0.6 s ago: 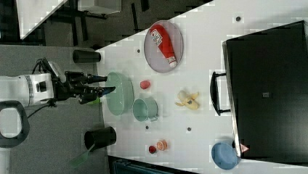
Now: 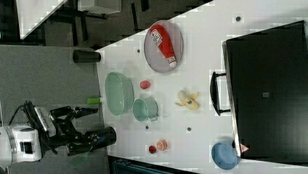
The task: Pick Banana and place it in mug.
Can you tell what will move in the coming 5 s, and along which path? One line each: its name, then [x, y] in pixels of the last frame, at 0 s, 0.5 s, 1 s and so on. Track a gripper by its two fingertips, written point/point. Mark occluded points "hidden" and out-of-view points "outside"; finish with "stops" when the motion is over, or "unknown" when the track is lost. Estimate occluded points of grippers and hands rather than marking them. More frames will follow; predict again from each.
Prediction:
yellow peeled toy banana: [188, 100] [188, 100] [188, 100] [188, 101] [187, 101] [187, 102] [171, 104] [143, 108] [128, 115] [120, 120] [136, 114]
black robot gripper: [98, 110]/[111, 135] [132, 110]/[142, 126] [166, 109]/[174, 116] [186, 108]/[191, 110] [186, 106]/[190, 108] [187, 104]/[190, 105] [171, 105]/[174, 106] [143, 110]/[146, 111] [128, 117]/[131, 118] [120, 121]/[122, 123] [135, 115]/[137, 116]

